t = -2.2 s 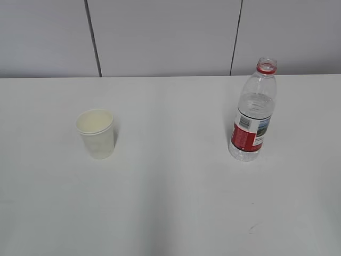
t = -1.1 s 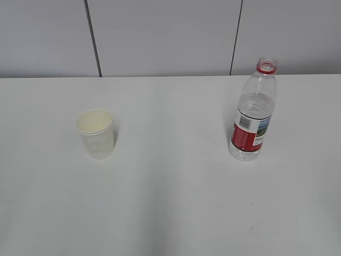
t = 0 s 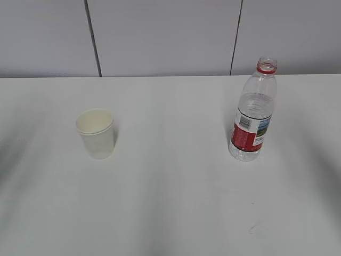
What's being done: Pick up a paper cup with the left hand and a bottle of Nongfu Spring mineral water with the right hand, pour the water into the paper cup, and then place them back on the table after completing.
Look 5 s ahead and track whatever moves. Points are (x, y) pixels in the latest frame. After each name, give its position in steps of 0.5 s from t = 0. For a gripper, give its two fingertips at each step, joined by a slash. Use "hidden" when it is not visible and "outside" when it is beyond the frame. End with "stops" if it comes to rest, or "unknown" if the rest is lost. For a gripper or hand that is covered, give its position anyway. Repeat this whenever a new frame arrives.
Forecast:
robot's left gripper: outside outside (19, 137)/(31, 140) (31, 141)/(46, 146) (52, 155)/(75, 163) (77, 142)/(97, 151) (96, 137)/(116, 144) (97, 137)/(115, 142) stops
robot's right gripper: outside (335, 67)/outside (322, 70)/outside (313, 69)/outside (319, 55)/outside (321, 53)/outside (321, 52)/outside (321, 52)/outside (301, 79)/(329, 75) (276, 109)/(300, 102) (262, 139)/(284, 132)

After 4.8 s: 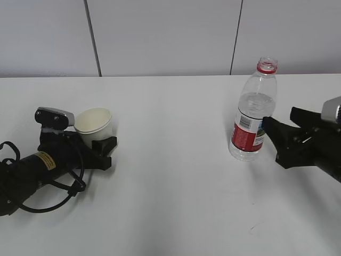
white paper cup: (96, 132) (96, 132) (96, 132) (96, 132) (96, 132) (97, 133) (102, 136) (111, 140) (126, 138) (142, 137) (152, 139)
clear water bottle with red label: (254, 113) (254, 113) (254, 113) (254, 112) (254, 112) (254, 111) (256, 111) (255, 111) (251, 113) (248, 115) (245, 116)
robot's left gripper: (99, 137)/(113, 141) (99, 137)/(113, 141) (99, 137)/(113, 141) (99, 137)/(113, 141) (99, 137)/(113, 141) (99, 137)/(113, 141) (105, 140)/(118, 145) (115, 145)/(127, 153) (134, 144)/(145, 153) (156, 138)/(167, 148) (158, 141)/(168, 152)
robot's right gripper: (267, 122)/(290, 114) (263, 138)/(286, 131) (264, 137)/(287, 130) (256, 119)/(286, 110) (237, 122)/(263, 116) (232, 119)/(254, 113) (234, 118)/(253, 113) (232, 119)/(249, 114) (229, 123)/(246, 116) (228, 125)/(244, 117) (226, 127)/(241, 118)

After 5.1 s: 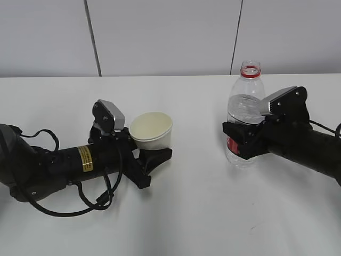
white paper cup: (152, 140) (163, 141) (163, 135) (164, 129) (169, 131) (170, 130) (171, 128) (175, 127) stops
clear water bottle with red label: (245, 117) (235, 109) (226, 93) (223, 83) (221, 73) (222, 71) (222, 73) (223, 74) (224, 73) (225, 71) (226, 70)
robot's left gripper: (158, 142)/(168, 153) (167, 143)/(177, 154) (168, 138)/(179, 148) (169, 132)/(180, 141) (175, 134)/(186, 144) (175, 134)/(186, 143) (179, 128)/(190, 138) (182, 131)/(193, 141) stops
robot's right gripper: (226, 127)/(240, 118) (219, 121)/(232, 110) (213, 107)/(224, 92) (215, 99)/(223, 81) (215, 87)/(221, 68) (215, 86)/(218, 66) (215, 87)/(218, 66) (217, 87)/(218, 67) (218, 81)/(219, 61) stops

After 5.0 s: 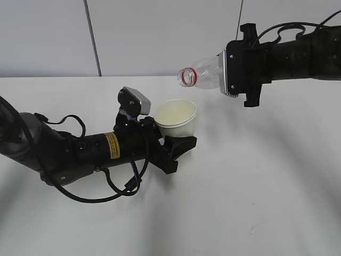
clear water bottle with red label: (226, 70) (226, 67) (225, 64) (224, 61) stops
robot's right gripper: (219, 80)/(218, 60) (220, 77)/(218, 56) (219, 70)/(217, 50) (220, 68)/(217, 47) stops

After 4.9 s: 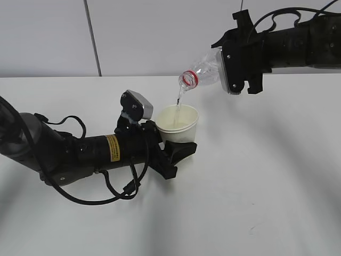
white paper cup: (177, 133) (177, 133) (177, 133) (177, 133) (177, 134) (175, 133) (173, 132) (163, 129) (143, 121) (123, 114) (109, 110)
clear water bottle with red label: (223, 62) (223, 62) (223, 61) (222, 61) (221, 57) (221, 52) (230, 48) (237, 53) (235, 59) (232, 66) (230, 71)
robot's left gripper: (182, 137)/(193, 147) (182, 137)/(193, 147) (182, 137)/(193, 148) (182, 137)/(193, 148) (181, 138)/(192, 148) (179, 136)/(190, 146) (177, 136)/(188, 145) (172, 135)/(183, 144) (157, 130)/(168, 138) (129, 119)/(140, 125) (111, 116)/(123, 121)
robot's right gripper: (220, 67)/(215, 47) (219, 67)/(215, 47) (219, 67)/(215, 47) (219, 67)/(216, 47) (217, 67)/(217, 47) (213, 66)/(221, 48) (217, 59)/(229, 47) (217, 68)/(228, 59) (215, 82)/(225, 75) stops

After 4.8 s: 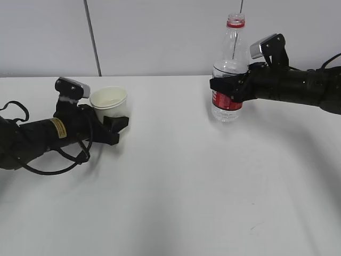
white paper cup: (110, 109) (108, 111) (106, 113) (105, 114) stops
clear water bottle with red label: (230, 71) (230, 71) (230, 71) (230, 71) (230, 71) (230, 73) (229, 78) (228, 84) (228, 87) (227, 88) (226, 91)
robot's left gripper: (114, 115)/(125, 121) (107, 120)/(119, 125) (108, 119)/(120, 124) (107, 119)/(120, 124) (104, 120)/(121, 127) (100, 121)/(119, 127) (97, 117)/(116, 123) (95, 120)/(115, 127) stops
robot's right gripper: (213, 83)/(223, 76) (213, 83)/(223, 76) (213, 83)/(223, 76) (213, 83)/(223, 76) (213, 83)/(223, 76) (213, 83)/(223, 76) (213, 93)/(222, 86) (212, 97)/(221, 91) (211, 97)/(222, 90) (208, 102)/(222, 92) (209, 109)/(220, 98)

